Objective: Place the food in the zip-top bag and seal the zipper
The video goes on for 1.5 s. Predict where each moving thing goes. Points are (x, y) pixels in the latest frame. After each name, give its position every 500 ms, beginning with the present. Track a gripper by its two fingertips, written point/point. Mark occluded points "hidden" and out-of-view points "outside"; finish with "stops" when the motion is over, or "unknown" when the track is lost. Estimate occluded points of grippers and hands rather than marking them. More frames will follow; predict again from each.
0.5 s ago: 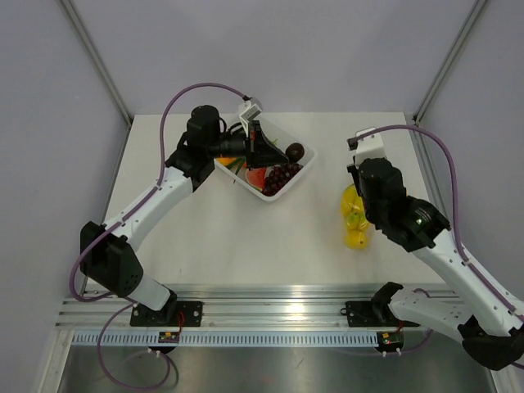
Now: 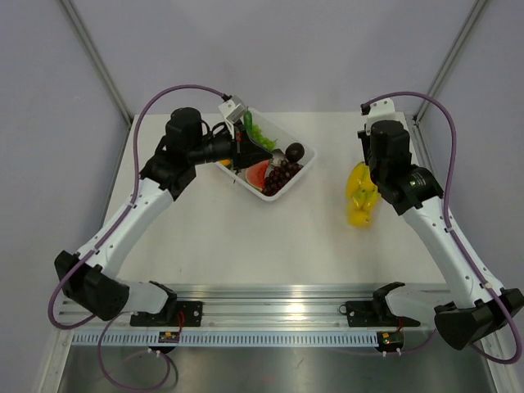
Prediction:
clear zip-top bag of yellow fruit: (363, 188) (338, 179) (313, 214) (313, 214)
robot's left gripper: (273, 154)/(273, 154) (233, 151)/(240, 156) (206, 154)/(233, 164) (189, 183)/(218, 190)
robot's right gripper: (378, 142)/(379, 142) (333, 148)/(341, 145) (341, 165)/(373, 165) (362, 193)/(394, 202)

